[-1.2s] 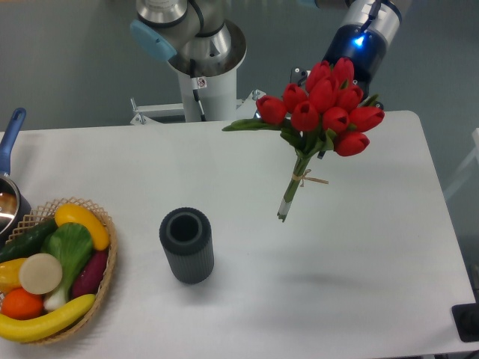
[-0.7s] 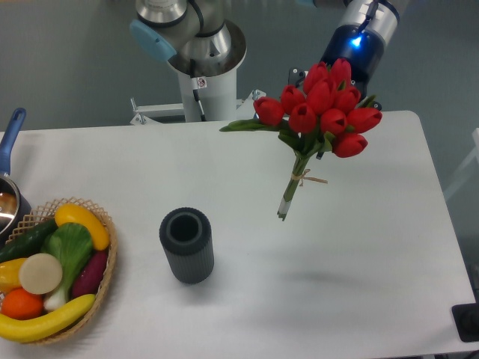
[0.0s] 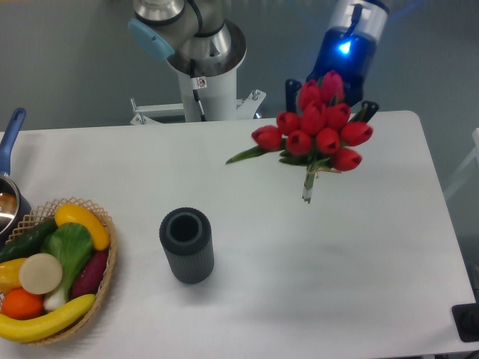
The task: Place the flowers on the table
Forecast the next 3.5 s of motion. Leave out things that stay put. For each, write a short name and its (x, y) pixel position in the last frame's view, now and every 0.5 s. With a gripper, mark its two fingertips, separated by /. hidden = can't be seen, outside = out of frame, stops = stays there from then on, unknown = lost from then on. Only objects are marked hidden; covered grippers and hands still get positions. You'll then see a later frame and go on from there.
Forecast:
red tulip bouquet: (312, 132) (287, 172) (287, 200) (297, 221) (304, 237) (309, 251) (315, 265) (316, 268)
gripper: (326, 159)/(298, 151) (308, 184)/(283, 176) (309, 195)/(289, 187) (313, 216)/(295, 207) (327, 236)/(309, 225) (340, 245)/(315, 231) (355, 242)/(316, 224) (376, 202)/(330, 188)

